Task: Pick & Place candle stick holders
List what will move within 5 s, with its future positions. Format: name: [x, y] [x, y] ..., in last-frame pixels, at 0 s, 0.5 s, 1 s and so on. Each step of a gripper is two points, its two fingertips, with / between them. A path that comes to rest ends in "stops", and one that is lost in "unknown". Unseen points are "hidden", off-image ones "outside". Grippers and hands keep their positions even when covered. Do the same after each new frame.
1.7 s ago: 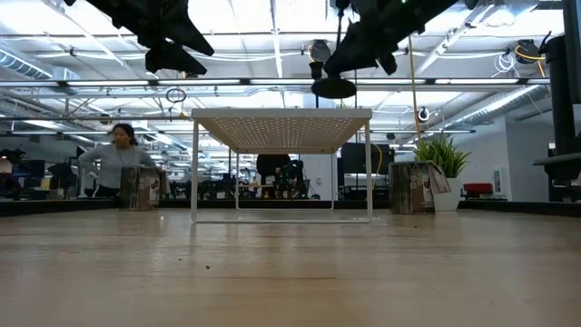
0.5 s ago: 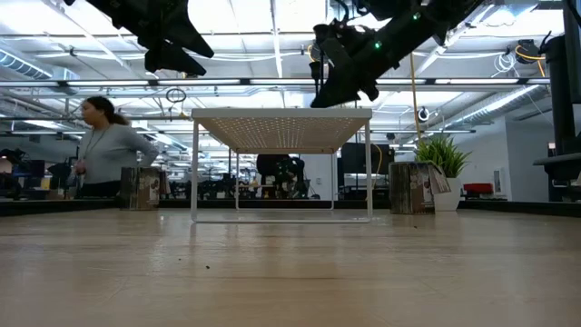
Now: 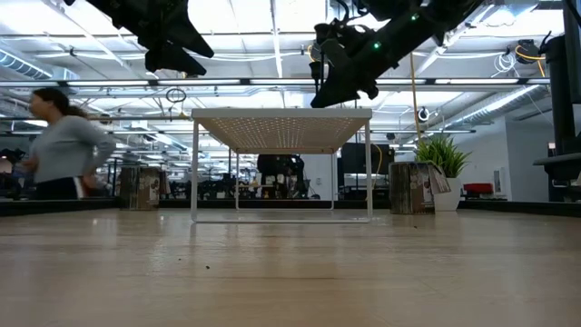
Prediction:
robot's left gripper: [207, 73]/[213, 55] [207, 73]/[213, 55] [207, 73]/[213, 56] [207, 73]/[213, 55] [207, 73]/[213, 56] [207, 73]/[213, 55] [207, 72]/[214, 54] [212, 64]/[221, 40] [217, 53]/[225, 25] [189, 32]/[199, 4] [107, 62]/[121, 34]
robot's right gripper: [319, 102]/[319, 103] [318, 102]/[319, 102] [317, 101]/[319, 102] [316, 101]/[321, 103] [314, 94]/[324, 99] [328, 76]/[337, 82] [352, 77]/[358, 83] [388, 67]/[390, 70] [413, 70]/[413, 70] [423, 70]/[423, 70] [424, 73]/[424, 73]

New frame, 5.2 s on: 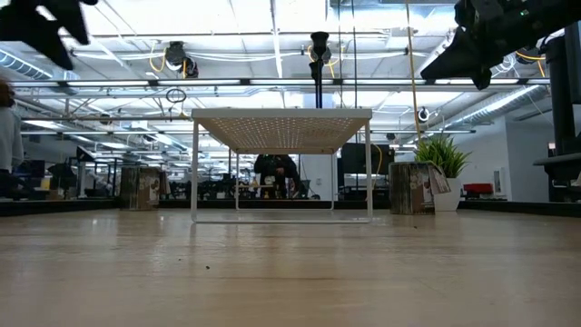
robot's left gripper: [70, 71]/[85, 45] outside outside outside outside outside outside outside outside outside outside

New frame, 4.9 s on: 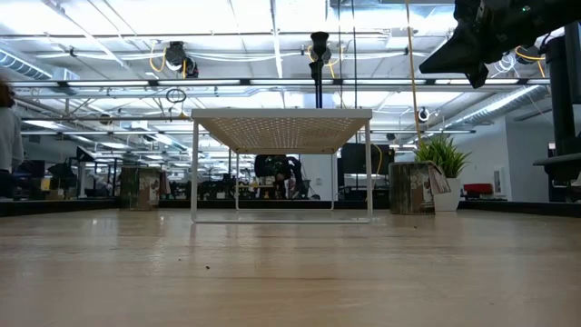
black metal candlestick holder: hidden hidden hidden hidden [5, 227] [18, 133] [80, 55] [205, 10] [277, 11] [305, 5] [329, 7]
robot's left gripper: outside outside outside outside outside outside [103, 25]/[103, 23] outside outside outside outside
robot's right gripper: [423, 67]/[423, 67] [423, 67]/[423, 67] [423, 67]/[423, 67] [423, 67]/[423, 67] [423, 67]/[423, 67] [423, 67]/[423, 67] [423, 67]/[423, 67] [418, 50]/[418, 50] outside outside outside

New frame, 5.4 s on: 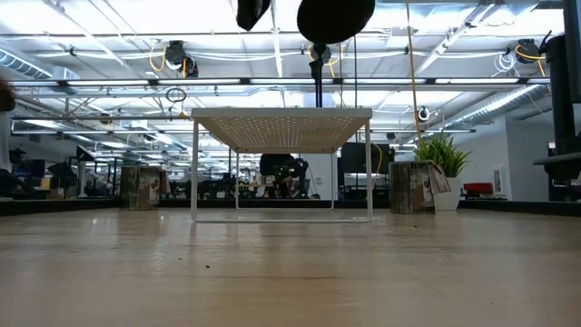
black metal candlestick holder: [336, 11] [341, 15] [342, 18] [343, 30] [343, 30] [335, 28] [331, 44] [328, 49] [327, 51] stops
robot's left gripper: outside outside outside [344, 7]/outside [294, 36]/outside [239, 40]/[247, 4] [232, 27]/outside [210, 11]/outside [174, 34]/outside stops
robot's right gripper: outside outside outside outside outside outside [322, 16]/[322, 16] [321, 29]/[321, 29] [318, 38]/[318, 38] [317, 43]/[317, 43] [317, 43]/[317, 43]

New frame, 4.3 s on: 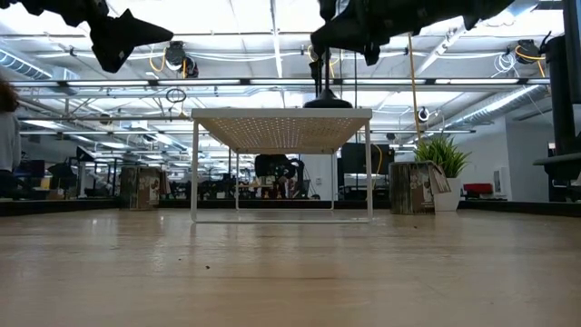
robot's left gripper: [171, 33]/outside [171, 34]/outside [170, 38]/outside [170, 39]/outside [169, 40]/[158, 1] [167, 41]/[155, 2] [165, 40]/outside [169, 45]/[162, 5] [188, 10]/outside [190, 22]/outside [171, 80]/[190, 70]
robot's right gripper: [318, 39]/[318, 40] [317, 42]/[317, 43] [316, 42]/[317, 44] [315, 37]/[318, 46] [316, 37]/[320, 53] [335, 40]/[337, 54] [382, 50]/[382, 65] [404, 49]/[403, 58] [428, 38]/[428, 38] stops

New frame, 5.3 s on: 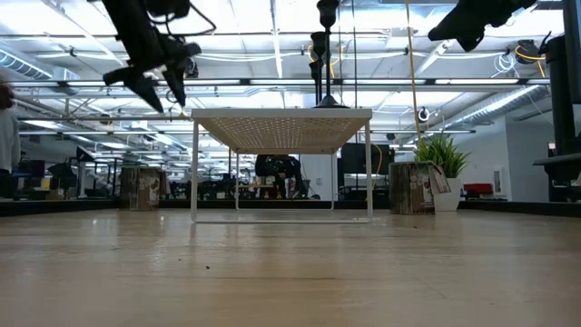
wooden candle holder with tag: [141, 188] [141, 188] [141, 188] [141, 188] [141, 188] [141, 188] [122, 187] stops
robot's left gripper: [164, 113]/[185, 106] [157, 128]/[177, 122] [159, 127]/[178, 121] [147, 145]/[176, 143] [130, 155]/[162, 157] [129, 168]/[161, 171] [129, 173]/[161, 176] [127, 158]/[159, 160] [119, 158]/[150, 163] [117, 160]/[151, 166] [110, 164]/[148, 169]
robot's right gripper: [431, 37]/[431, 37] [445, 39]/[445, 39] [448, 49]/[448, 49] stops

